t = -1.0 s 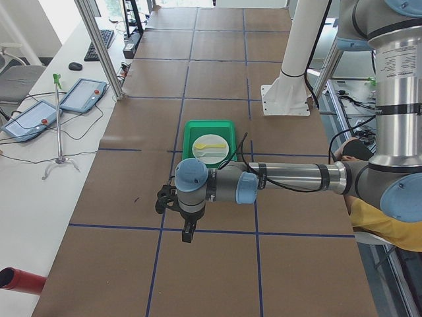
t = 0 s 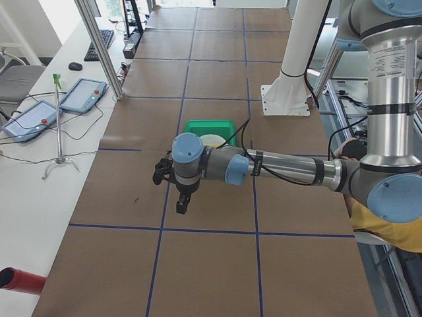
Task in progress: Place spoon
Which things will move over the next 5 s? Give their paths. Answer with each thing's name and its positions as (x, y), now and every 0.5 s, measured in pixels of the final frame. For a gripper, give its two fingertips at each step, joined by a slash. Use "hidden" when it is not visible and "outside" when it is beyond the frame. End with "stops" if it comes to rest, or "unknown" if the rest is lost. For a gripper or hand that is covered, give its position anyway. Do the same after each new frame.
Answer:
yellow plastic spoon: hidden hidden (210, 146) (210, 146) (210, 146) (210, 146) (210, 145) (210, 145) (208, 139) (203, 129) (205, 130)
black robot gripper: (180, 213)/(182, 211) (190, 175)/(191, 173) (201, 148)/(201, 145) (204, 148)/(204, 146) (208, 149)/(208, 146) (211, 149)/(211, 146) (212, 148)/(212, 146) (212, 147)/(212, 145) (211, 141)/(211, 140) (206, 131)/(206, 130) (208, 131)/(208, 129)

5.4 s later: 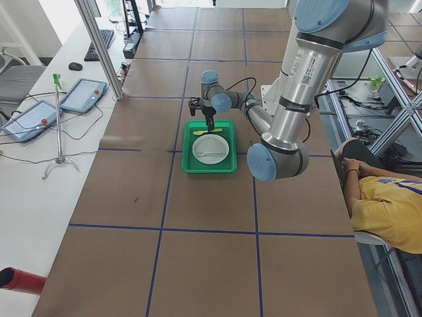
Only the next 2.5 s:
black robot gripper: (211, 132)/(211, 130) (193, 143)/(194, 140) (179, 170)/(180, 167) (176, 219)/(177, 216) (183, 230)/(184, 227) (189, 241)/(191, 238)

